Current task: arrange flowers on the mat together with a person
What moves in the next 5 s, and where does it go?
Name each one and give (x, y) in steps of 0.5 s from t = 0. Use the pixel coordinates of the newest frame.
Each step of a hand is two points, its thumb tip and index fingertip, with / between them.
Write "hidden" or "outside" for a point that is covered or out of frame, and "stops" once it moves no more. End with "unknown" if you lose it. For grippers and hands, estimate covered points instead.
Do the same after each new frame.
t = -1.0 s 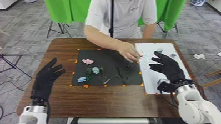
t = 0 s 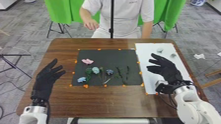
grey-blue flower: (173, 55) hidden (173, 55) (173, 55) (173, 56) (172, 57) (164, 59) (143, 58) (122, 58) (119, 65) (121, 67)
left robot hand: (38, 74)/(56, 59) (38, 74)/(57, 59) (38, 73)/(57, 58) (38, 72)/(57, 57) (39, 71)/(58, 56) (41, 70)/(60, 55) (42, 70)/(60, 54) (40, 71)/(59, 55) (39, 71)/(57, 56) (40, 72)/(58, 57) (40, 72)/(59, 57)
right robot hand: (173, 64)/(152, 54) (183, 52)/(162, 47) (195, 41)/(179, 40) (185, 52)/(178, 45) (178, 57)/(175, 54) (173, 59)/(171, 56) (165, 60)/(164, 56) (145, 60)/(143, 56) (125, 59)/(122, 55) (122, 65)/(120, 62) (123, 65)/(120, 59)

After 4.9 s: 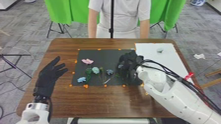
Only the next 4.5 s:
pale mint flower: (160, 51) (160, 51) (160, 51) (160, 51) (160, 51) (159, 52) hidden (134, 73) stops
right robot hand: (123, 65)/(120, 61) (124, 60)/(119, 51) (147, 61)/(133, 51) (169, 61)/(146, 50) (175, 67)/(153, 55) (175, 67)/(152, 55) (174, 66)/(151, 54) stops
human hand: outside outside outside outside outside (158, 53)/(162, 54) (151, 55)/(152, 56) (147, 53)/(145, 57) outside outside

